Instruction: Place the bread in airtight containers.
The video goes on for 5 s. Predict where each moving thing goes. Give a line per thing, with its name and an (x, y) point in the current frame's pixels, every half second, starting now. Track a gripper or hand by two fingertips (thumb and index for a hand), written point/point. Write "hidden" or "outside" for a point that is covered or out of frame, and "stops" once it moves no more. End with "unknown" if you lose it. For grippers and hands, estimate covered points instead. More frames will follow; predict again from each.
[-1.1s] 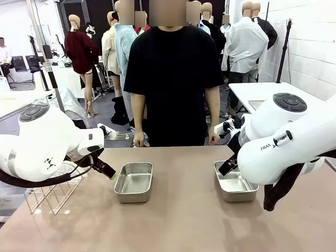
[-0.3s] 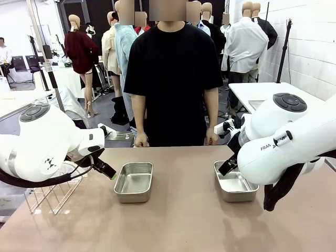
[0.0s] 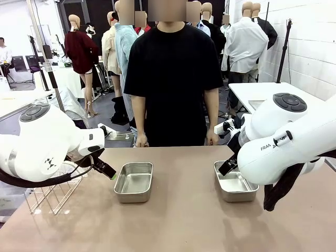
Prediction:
metal tongs: hidden hidden hidden hidden (283, 115) (283, 115) (283, 115) (283, 115) (283, 115) (283, 115) (275, 112)
hand on the left: (145, 146)/(141, 148) (144, 144)/(140, 147) (144, 144)/(140, 147) (146, 145)/(142, 148) (147, 145)/(143, 147) (147, 145)/(143, 147) (147, 145)/(143, 147) (157, 143)/(153, 145) (202, 131)/(200, 134) (247, 120)/(247, 124) (264, 112)/(263, 117)
hand on the right: (208, 143)/(212, 145) (208, 143)/(212, 145) (206, 143)/(210, 145) (203, 144)/(206, 145) (204, 144)/(208, 145) (205, 144)/(209, 145) (206, 144)/(210, 145) (210, 140)/(214, 142) (228, 123)/(231, 125) (246, 106)/(249, 109) (260, 94)/(263, 95)
robot's left gripper: (113, 178)/(98, 168) (113, 178)/(98, 168) (119, 169)/(103, 159) (108, 148)/(94, 139) (94, 144)/(82, 138) stops
robot's right gripper: (239, 162)/(222, 174) (239, 162)/(222, 174) (238, 157)/(220, 168) (260, 130)/(241, 137) (283, 118)/(264, 123) (285, 124)/(266, 126) stops

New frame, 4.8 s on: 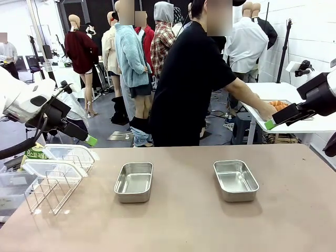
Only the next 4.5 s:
perforated metal tray: (281, 110) (257, 107) (187, 120) (167, 123) (168, 121) (170, 120) (171, 120) (173, 121) stops
golden croissant: (282, 109) (253, 106) (173, 118) (155, 121) (156, 119) (157, 118) (159, 119) (161, 119) stops
golden croissant: (278, 105) (259, 101) (194, 118) (176, 121) (177, 119) (178, 118) (180, 118) stops
metal tongs: (283, 115) (245, 110) (151, 117) (133, 118) (134, 117) (136, 116) (137, 116) (139, 116) stops
hand on the left: (274, 113)/(275, 118) (233, 110)/(230, 115) (148, 109)/(143, 115) (131, 111)/(126, 116) (132, 110)/(127, 115) (134, 109)/(128, 114) (135, 109)/(130, 114) (137, 109)/(132, 114) stops
hand on the right: (257, 96)/(259, 99) (255, 96)/(259, 95) (222, 112)/(227, 115) (205, 116)/(211, 117) (205, 114)/(211, 115) (206, 113)/(212, 114) (207, 113)/(213, 114) stops
robot's left gripper: (94, 145)/(83, 138) (94, 145)/(83, 138) (94, 145)/(83, 138) (94, 145)/(83, 138) (94, 145)/(83, 138) (94, 145)/(83, 138) (94, 145)/(83, 138) (94, 145)/(83, 138) (100, 146)/(87, 140) (118, 153)/(100, 152)
robot's right gripper: (285, 124)/(267, 126) (285, 124)/(267, 126) (285, 124)/(267, 126) (285, 124)/(267, 126) (285, 124)/(267, 126) (285, 124)/(267, 126) (285, 124)/(267, 126) (285, 124)/(267, 126) (297, 114)/(275, 119) (320, 129)/(291, 137)

